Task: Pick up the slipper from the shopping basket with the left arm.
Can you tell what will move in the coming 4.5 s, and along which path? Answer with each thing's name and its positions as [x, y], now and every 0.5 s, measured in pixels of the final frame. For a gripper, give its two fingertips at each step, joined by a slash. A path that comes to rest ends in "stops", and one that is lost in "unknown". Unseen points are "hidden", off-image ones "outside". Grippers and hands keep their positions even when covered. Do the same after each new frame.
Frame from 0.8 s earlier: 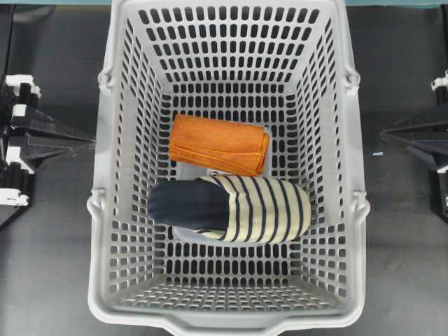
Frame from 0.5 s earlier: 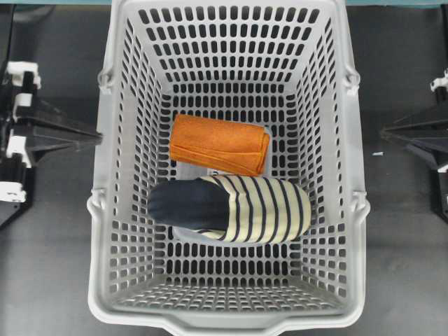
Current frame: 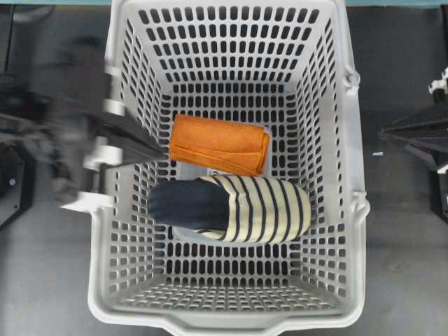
striped slipper with navy insole: [230, 209] [230, 209] [230, 209] [231, 209] [216, 203] [222, 186] [229, 182] [216, 187] stops
left gripper: [165, 150]/[164, 155] [208, 144]/[192, 207] [228, 158]/[221, 232] [230, 165]/[226, 237] [225, 171]/[221, 218] [230, 159]/[226, 197] [235, 156]/[232, 193] [226, 162]/[220, 200] [224, 165]/[217, 202] [225, 165]/[218, 203]
right gripper: [380, 130]/[380, 134] [380, 130]/[380, 134] [377, 137]/[377, 141] [376, 139]/[376, 143] [377, 138]/[377, 142] [379, 138]/[379, 143] [379, 139]/[379, 143] stops

